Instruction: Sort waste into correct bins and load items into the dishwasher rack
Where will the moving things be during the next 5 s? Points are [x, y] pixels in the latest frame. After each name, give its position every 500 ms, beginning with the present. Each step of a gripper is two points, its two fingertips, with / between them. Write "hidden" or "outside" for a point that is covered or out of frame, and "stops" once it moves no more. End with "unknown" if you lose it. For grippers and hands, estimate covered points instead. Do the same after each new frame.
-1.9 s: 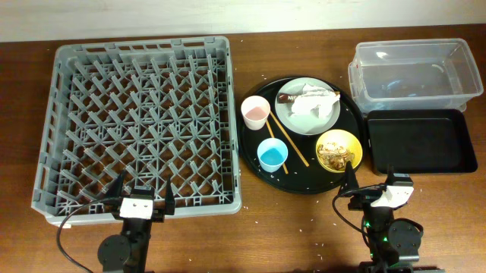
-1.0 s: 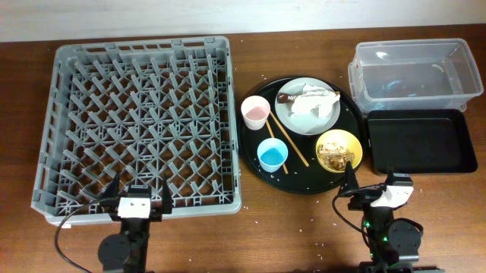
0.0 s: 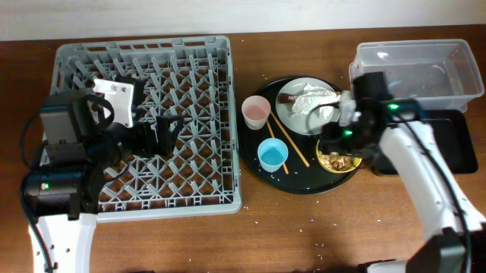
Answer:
yellow bowl: [339, 151] [354, 139] [370, 127] [385, 120] [399, 120] [395, 126] [347, 129] [323, 153] stops
food scraps: [335, 155] [354, 148] [373, 141] [388, 139] [398, 146] [399, 147] [400, 144] stops
crumpled white napkin: [314, 102] [316, 102] [318, 103] [319, 103] [319, 103] [319, 103] [319, 103] [318, 103] [323, 98] [359, 69] [387, 74]
robot's right gripper: [319, 147]/[340, 150] [313, 157]/[321, 157] [364, 130]/[365, 130] [402, 113]/[402, 113] [407, 114]/[407, 114] [402, 120]/[402, 120] [315, 137]/[315, 137] [299, 104]/[319, 102] [323, 113]/[326, 113] [388, 59]/[395, 61] [312, 97]/[328, 79]

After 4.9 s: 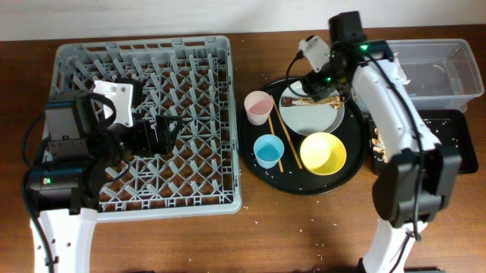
brown and gold coffee wrapper: [312, 102] [312, 105] [311, 103] [311, 104] [317, 111] [380, 80] [389, 73] [385, 74] stops
blue cup: [269, 151] [269, 151] [269, 151] [269, 151] [269, 151] [269, 151] [269, 151] [269, 151] [271, 147] [264, 145] [254, 150]
robot's left gripper: [143, 116]/[181, 119] [143, 116]/[181, 119] [143, 116]/[181, 119] [143, 116]/[181, 119] [143, 116]/[181, 119] [143, 116]/[181, 119] [143, 116]/[181, 119] [142, 111]/[180, 115] [162, 118]/[190, 117] [207, 108]/[208, 113] [252, 122]/[249, 131]
robot's right gripper: [306, 90]/[324, 76] [312, 114]/[319, 106] [315, 85]/[322, 79] [301, 108]/[312, 84] [309, 115]/[309, 115] [388, 43]/[389, 43] [371, 32]/[395, 54] [280, 116]/[317, 118] [283, 158]/[284, 158] [269, 135]/[270, 135] [259, 138]/[259, 138]

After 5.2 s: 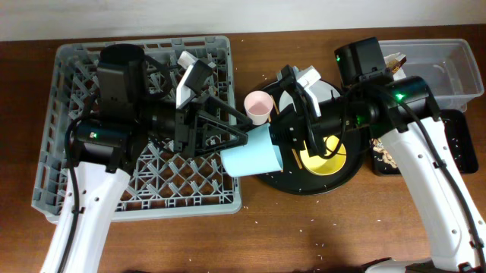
blue cup: [252, 153] [249, 127] [221, 122] [173, 140] [160, 171] [199, 168] [212, 182] [213, 187] stops
pink cup: [258, 108] [258, 108] [258, 108] [258, 108] [258, 108] [258, 108] [258, 108] [258, 108] [258, 108] [258, 108] [279, 103]
robot's left gripper: [251, 123]/[246, 139] [252, 126]/[248, 137] [240, 108]/[244, 117] [150, 169]/[175, 161] [137, 186]/[161, 175] [196, 172]/[220, 171] [203, 189]/[227, 188] [200, 184]/[229, 184] [123, 131]/[168, 114] [117, 137]/[162, 120] [149, 113]/[190, 102]
robot's right gripper: [259, 137]/[259, 137] [254, 109]/[254, 108] [261, 116]/[271, 96] [279, 124]/[306, 110] [280, 123]/[309, 109] [280, 124]/[309, 110] [281, 125]/[309, 111] [281, 125]/[309, 111] [288, 112]/[323, 108] [263, 93]/[283, 92] [283, 115]/[283, 115]

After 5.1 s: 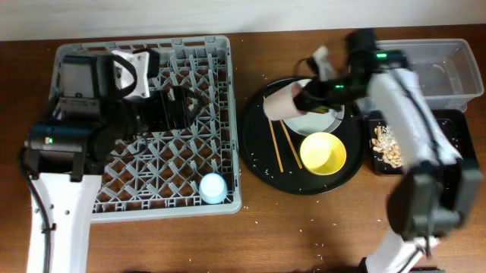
pink cup: [284, 102] [273, 109] [261, 115] [259, 114] [258, 111] [254, 114] [250, 117] [251, 119] [251, 120] [245, 108] [243, 105]
robot's left gripper: [166, 104]/[202, 100] [244, 114]/[254, 132] [249, 122]/[254, 138] [251, 118]/[254, 134] [252, 111]/[256, 129] [251, 99]/[258, 126] [245, 105]/[249, 121] [246, 109]/[249, 121] [247, 114]/[249, 124] [247, 112]/[250, 123] [246, 105]/[252, 117]
robot's right gripper: [289, 106]/[290, 106] [258, 135]/[258, 135] [251, 109]/[250, 109] [247, 107]/[247, 107] [248, 105]/[248, 105] [241, 114]/[241, 114] [242, 111]/[242, 111] [241, 112]/[241, 112] [241, 111]/[241, 111] [237, 98]/[237, 98] [237, 100]/[237, 100]

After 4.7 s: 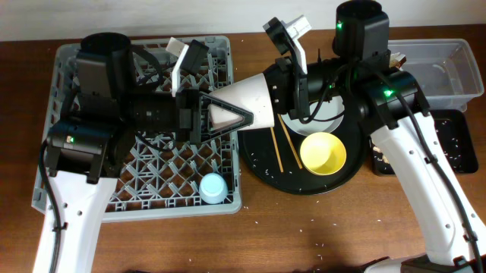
pink cup: [242, 104] [244, 105] [213, 135] [182, 165] [173, 190] stops
robot's left gripper: [246, 110]/[251, 118] [246, 105]/[251, 113] [202, 102]/[224, 100] [166, 175]/[194, 168] [159, 195]/[193, 183] [138, 103]/[187, 95] [131, 117]/[181, 110] stops
robot's right gripper: [237, 98]/[237, 98] [238, 101]/[238, 101] [266, 84]/[281, 75] [269, 126]/[306, 124] [270, 126]/[308, 125] [287, 125]/[315, 124] [284, 133]/[308, 132] [278, 136]/[316, 134] [332, 101]/[383, 84] [356, 123]/[413, 103] [349, 130]/[403, 110]

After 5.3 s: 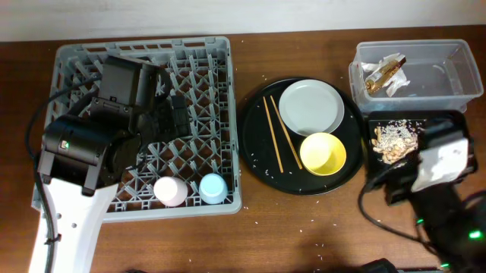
yellow bowl: [323, 153] [323, 153] [323, 153] [323, 153] [323, 153] [324, 153] [324, 153] [322, 154] [321, 155] [321, 158] [320, 163]
wooden chopstick: [273, 134] [273, 134] [273, 134] [274, 134] [264, 126] [221, 98] [226, 118] stops
wooden chopstick: [286, 132] [286, 132] [286, 132] [286, 132] [286, 132] [286, 132] [280, 128] [250, 107] [227, 104] [220, 110] [219, 112]
robot's left gripper: [130, 118]/[181, 110] [131, 118]/[181, 111] [131, 118]/[181, 111] [221, 105]/[262, 107] [281, 143]/[281, 143] [216, 97]/[216, 97] [256, 118]/[273, 118] [281, 152]/[281, 152] [219, 104]/[219, 104] [252, 105]/[278, 104] [286, 156]/[286, 156]
robot's right gripper: [362, 139]/[421, 120] [330, 185]/[370, 172] [323, 172]/[363, 161] stops

